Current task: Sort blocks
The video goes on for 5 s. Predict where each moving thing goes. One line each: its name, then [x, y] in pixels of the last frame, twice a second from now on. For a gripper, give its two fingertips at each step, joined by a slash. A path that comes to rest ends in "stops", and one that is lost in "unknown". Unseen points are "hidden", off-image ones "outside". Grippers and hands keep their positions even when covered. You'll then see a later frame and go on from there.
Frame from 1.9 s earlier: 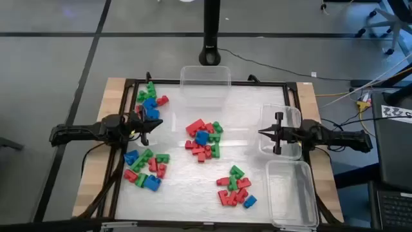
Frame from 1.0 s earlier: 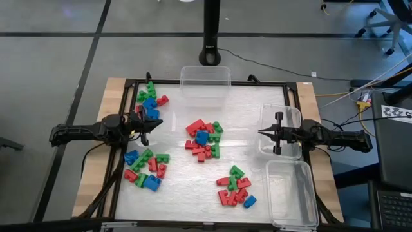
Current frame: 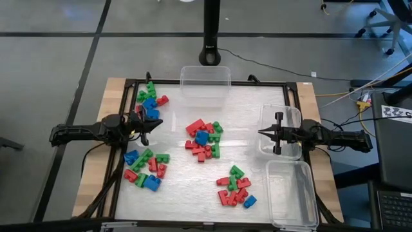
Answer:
robot's left gripper: [163, 121]/[163, 121] [163, 121]/[163, 121] [163, 120]/[163, 120] [159, 116]/[159, 116] stops
robot's right gripper: [258, 132]/[258, 132] [259, 125]/[259, 125] [259, 126]/[259, 125] [264, 116]/[265, 115] [243, 100]/[243, 99] [219, 108]/[218, 106] [222, 124]/[219, 111] [222, 127]/[222, 114] [217, 128]/[219, 116] [217, 129]/[220, 118] [218, 132]/[220, 121]

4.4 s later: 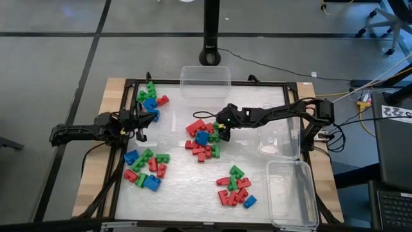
small green block: [218, 128] hidden hidden hidden [216, 88] [217, 90] [211, 90] stops
robot's right gripper: [217, 129]/[220, 118] [217, 132]/[220, 121] [219, 130]/[219, 125] [217, 125]/[217, 119] [215, 96]/[215, 89] [216, 84]/[217, 75] [218, 100]/[218, 87] [219, 135]/[215, 123] [215, 141]/[214, 130] [215, 142]/[214, 131] [216, 136]/[215, 130]

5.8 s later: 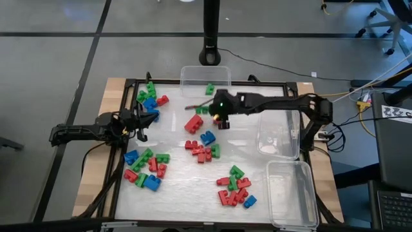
long green block: [207, 110] [207, 78] [210, 92] [202, 102] stops
small green block: [216, 151] [216, 151] [216, 151] [216, 151] [216, 151] [216, 151] [216, 151] [216, 148] hidden hidden [218, 109]
robot's right gripper: [213, 113]/[212, 105] [214, 84]/[215, 75] [214, 91]/[215, 80] [218, 129]/[213, 118] [225, 149]/[217, 142] [222, 153]/[214, 147] [219, 154]/[212, 150] [218, 142]/[216, 140] [217, 135]/[215, 134] [216, 131]/[216, 131] [217, 113]/[216, 112]

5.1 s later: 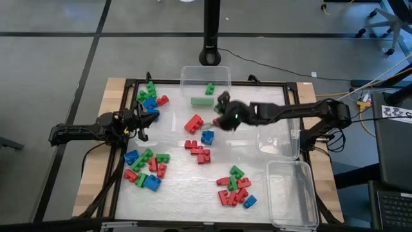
small green block: [218, 109] [218, 83] [217, 82] [215, 85] [215, 88] stops
robot's left gripper: [159, 114]/[159, 114] [159, 113]/[159, 113] [159, 113]/[159, 114] [159, 113]/[159, 113] [159, 112]/[159, 115] [165, 110]/[168, 120] [170, 133]/[170, 143] [164, 148]/[164, 158] [163, 151]/[163, 160] [165, 152]/[165, 161] [171, 149]/[171, 156]
robot's right gripper: [217, 105]/[216, 105] [217, 76]/[217, 75] [212, 77]/[212, 75] [215, 81]/[216, 71] [220, 83]/[221, 73] [223, 134]/[219, 124] [223, 156]/[221, 147] [219, 150]/[219, 140] stops

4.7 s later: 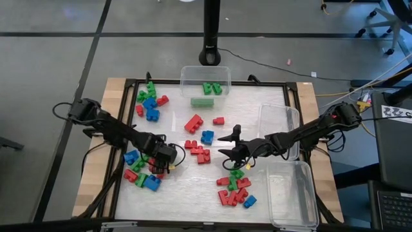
small green block: hidden hidden [193, 95] [188, 78] [194, 86] [197, 90] stops
robot's left gripper: [165, 153]/[165, 159] [182, 138]/[181, 145] [196, 88]/[199, 95] [189, 73]/[195, 80] [184, 83]/[189, 92] [160, 118]/[165, 128] [149, 131]/[154, 140] [145, 145]/[150, 153] [143, 149]/[149, 157] [144, 152]/[149, 159] [145, 152]/[149, 157]

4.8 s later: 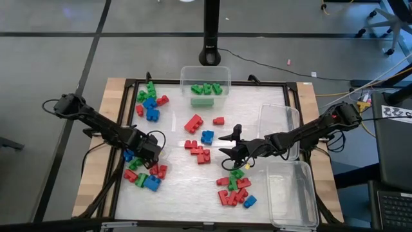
long green block: [140, 159] [151, 153] [170, 133] [188, 103] [192, 82] [192, 80] [192, 84] [193, 88] stops
robot's left gripper: [145, 153]/[148, 158] [156, 150]/[159, 156] [180, 127]/[182, 134] [194, 90]/[197, 97] [197, 72]/[201, 78] [192, 74]/[197, 82] [185, 92]/[189, 101] [159, 124]/[163, 133] [147, 147]/[153, 154] [140, 160]/[146, 167] [139, 169]/[145, 176]

